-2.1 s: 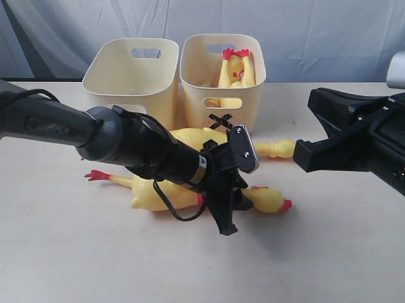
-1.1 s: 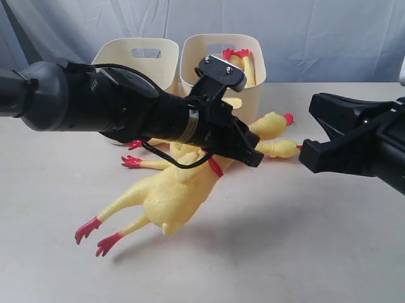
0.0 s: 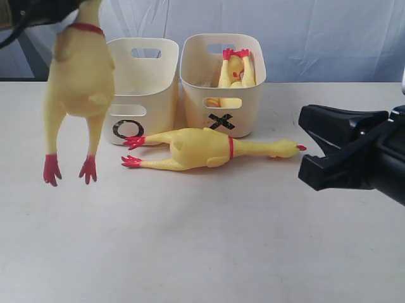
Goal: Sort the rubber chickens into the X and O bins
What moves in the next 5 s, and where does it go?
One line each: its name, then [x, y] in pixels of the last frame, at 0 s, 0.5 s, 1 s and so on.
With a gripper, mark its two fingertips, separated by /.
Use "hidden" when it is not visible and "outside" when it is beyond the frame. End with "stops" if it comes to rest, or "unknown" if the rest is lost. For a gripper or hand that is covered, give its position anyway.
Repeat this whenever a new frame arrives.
yellow rubber chicken: [79, 74] [60, 35] [70, 14] [93, 21] [110, 32] [122, 43] [128, 52] [129, 57] [130, 60] [132, 63] [133, 66]
robot's left gripper: outside outside outside outside outside outside outside outside [114, 7]/outside [118, 21]/[132, 19] [116, 15]/[131, 15]
robot's right gripper: [304, 115]/[304, 115] [297, 122]/[297, 122] [297, 122]/[297, 122] [297, 123]/[297, 123] [294, 125]/[294, 125] [292, 128]/[292, 128] stops

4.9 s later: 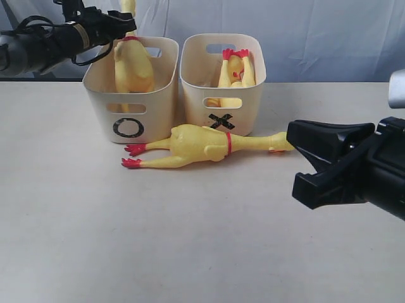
robot's left gripper: [118, 19]/[133, 18] outside [132, 20]/[132, 20] [203, 87]/[203, 87] [248, 101]/[248, 101] [270, 127]/[276, 152] [254, 151]/[258, 178] [266, 136]/[271, 161] [264, 131]/[269, 155] [257, 131]/[262, 153] [254, 135]/[259, 157]
robot's right gripper: [290, 130]/[290, 130] [290, 130]/[290, 130] [286, 136]/[286, 136] [312, 106]/[312, 106] outside outside outside outside outside stops

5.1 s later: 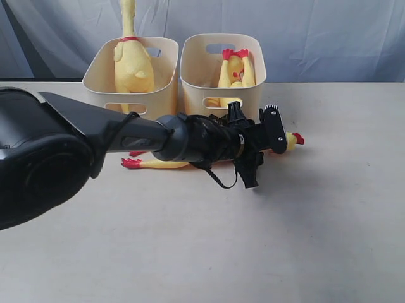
yellow rubber chicken: [206, 146] [206, 147] [216, 154] [212, 150] [203, 130] [155, 89] [102, 58] [60, 36] [42, 17] [84, 16] [85, 28]
robot's left gripper: [254, 135]/[259, 157] [254, 141]/[257, 152] [265, 133]/[269, 143] [256, 133]/[260, 142] [266, 83]/[274, 92] [240, 15]/[251, 26] outside outside outside outside outside

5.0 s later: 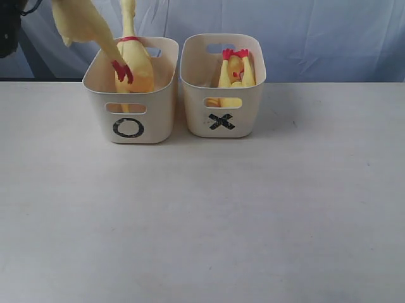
yellow rubber chicken: [85, 28] [108, 42] [118, 61] [117, 67] [113, 69] [109, 70] [105, 70] [101, 69] stops
robot's left gripper: outside outside outside outside [102, 8]/[119, 7] [90, 17]/[117, 19] [85, 19]/[116, 29] [70, 13]/[103, 22] [62, 17]/[96, 23] [53, 13]/[88, 15] [51, 18]/[62, 19]

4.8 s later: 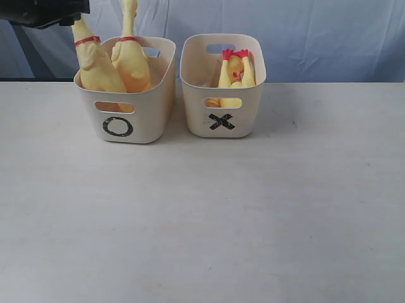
robot's left gripper: [48, 13]/[81, 13] [38, 8]/[38, 8] [4, 90]/[4, 90] outside outside outside stops

